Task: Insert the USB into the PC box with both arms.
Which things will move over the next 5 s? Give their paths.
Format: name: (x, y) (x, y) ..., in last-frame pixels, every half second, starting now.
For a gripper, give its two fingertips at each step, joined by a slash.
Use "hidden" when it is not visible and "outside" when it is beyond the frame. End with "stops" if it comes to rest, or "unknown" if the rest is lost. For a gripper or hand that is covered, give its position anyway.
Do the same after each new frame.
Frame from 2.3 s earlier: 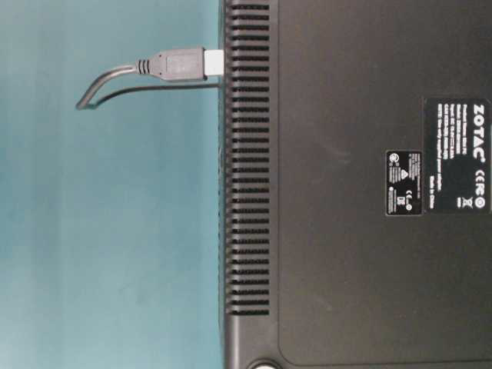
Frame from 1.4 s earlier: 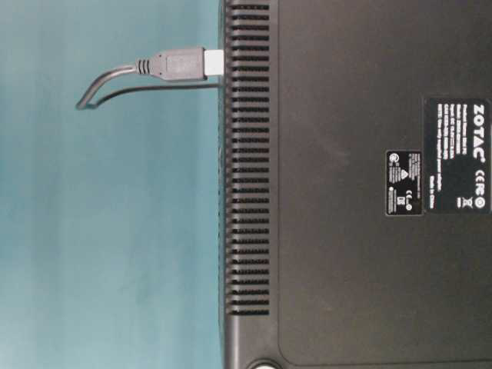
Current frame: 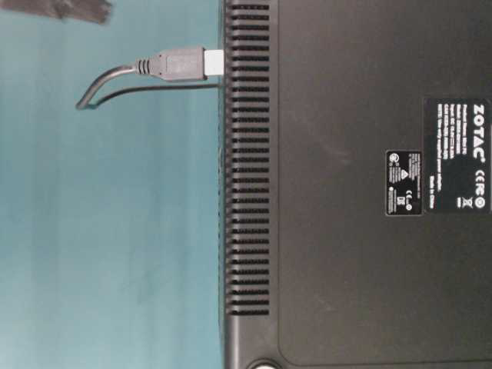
gray USB plug: (185, 65) (185, 65) (185, 65) (185, 65) (185, 65) (183, 68) (171, 81) (146, 117) (157, 151) (175, 163) (180, 161)
black robot gripper: (61, 18)/(107, 15) (100, 53)/(138, 47) (145, 72)/(173, 58) (157, 70)/(177, 59) (168, 68)/(182, 61) (172, 70)/(181, 65) (156, 85)/(166, 78) (132, 121)/(142, 114) (146, 153)/(155, 148) (166, 163)/(174, 159) (171, 160)/(179, 156)

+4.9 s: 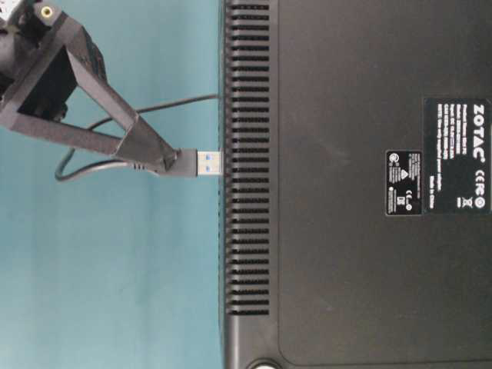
gray USB plug: (180, 163) (180, 164) (182, 164) (185, 163) (186, 163) (186, 163) (188, 163) (191, 162) (194, 161) stops
black robot gripper: (171, 163)/(179, 159) (173, 163)/(180, 159) (175, 163)/(183, 159) (178, 162)/(185, 158) (181, 162)/(188, 158) (182, 162)/(189, 158) (184, 162)/(191, 158) (190, 162)/(196, 158) (195, 161)/(202, 157) (197, 160)/(204, 155) (199, 163)/(205, 159)

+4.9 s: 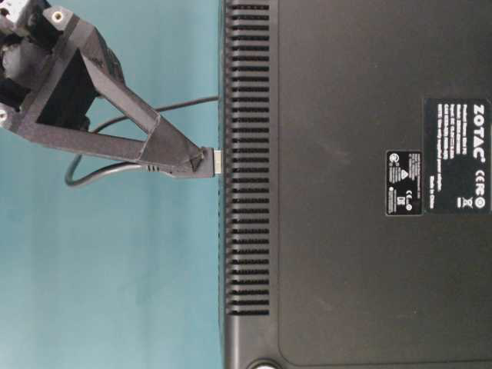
black robot gripper: (198, 163)/(204, 158) (200, 164)/(206, 160) (200, 162)/(204, 158) (201, 159)/(202, 157) (201, 156)/(200, 155) (181, 157)/(187, 154) (168, 165)/(178, 157) (161, 170)/(172, 161) (163, 172)/(173, 162) (167, 178)/(176, 167) (168, 177)/(178, 167)

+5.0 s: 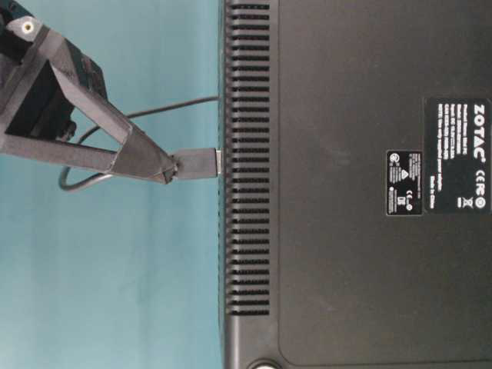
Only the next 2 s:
black robot gripper: (168, 178)/(178, 167) (170, 174)/(179, 165) (172, 173)/(181, 163) (175, 177)/(184, 167) (179, 177)/(189, 167)

